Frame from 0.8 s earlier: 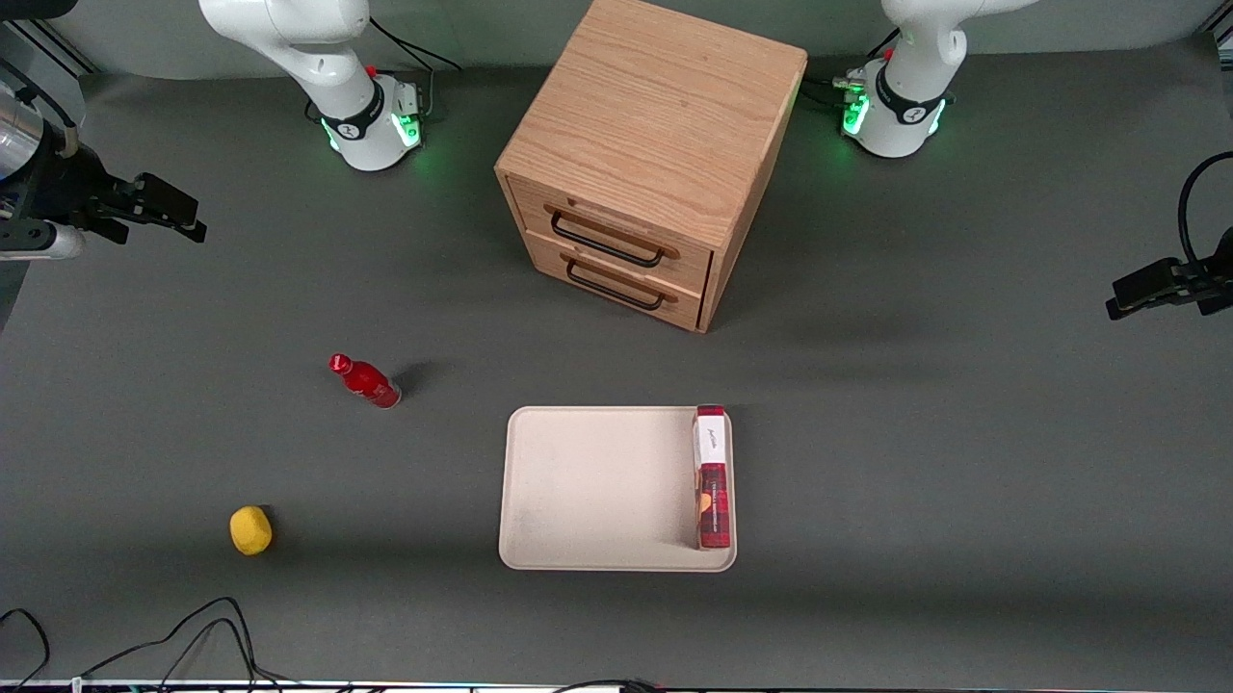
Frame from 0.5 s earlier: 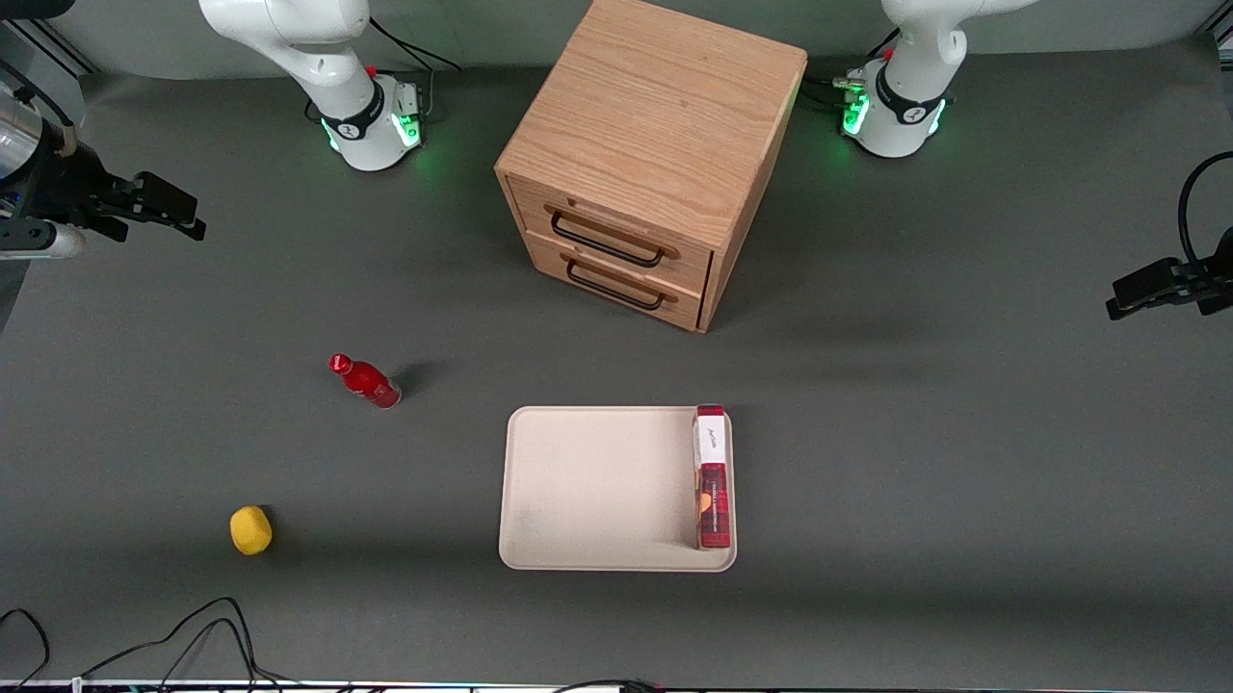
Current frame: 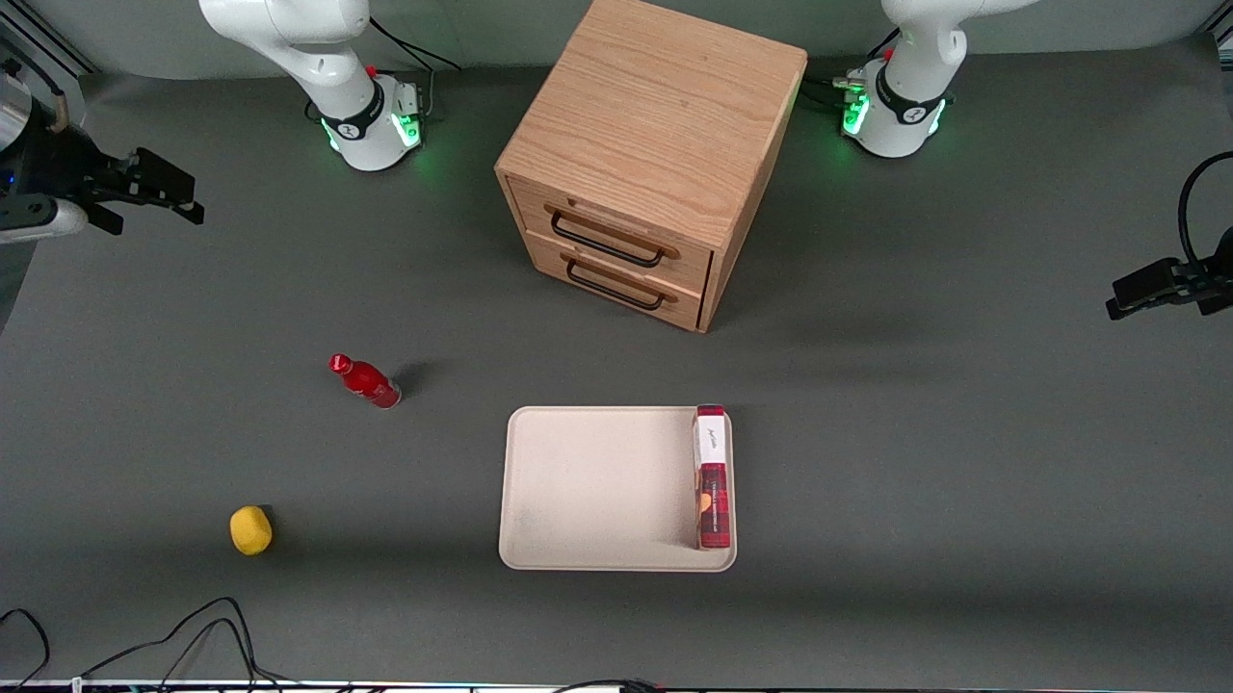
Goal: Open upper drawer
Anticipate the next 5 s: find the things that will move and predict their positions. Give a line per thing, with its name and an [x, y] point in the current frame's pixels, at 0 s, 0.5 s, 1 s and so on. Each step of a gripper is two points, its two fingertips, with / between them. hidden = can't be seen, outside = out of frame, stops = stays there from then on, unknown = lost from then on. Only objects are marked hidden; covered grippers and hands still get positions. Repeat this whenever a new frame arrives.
upper wooden drawer with black handle: [647, 158] [647, 158] [647, 158] [647, 158] [643, 167] [632, 191] [620, 217] [600, 254] [584, 289] [581, 293] [578, 298]
gripper: [129, 229]/[203, 218] [277, 268]/[324, 215] [492, 295]/[517, 238] [565, 298]/[593, 246] [583, 292]/[611, 242] [578, 298]/[606, 249] [545, 350]/[576, 305] [523, 387]/[556, 343] [502, 425]/[535, 381] [498, 445]/[532, 402] [457, 437]/[494, 386]

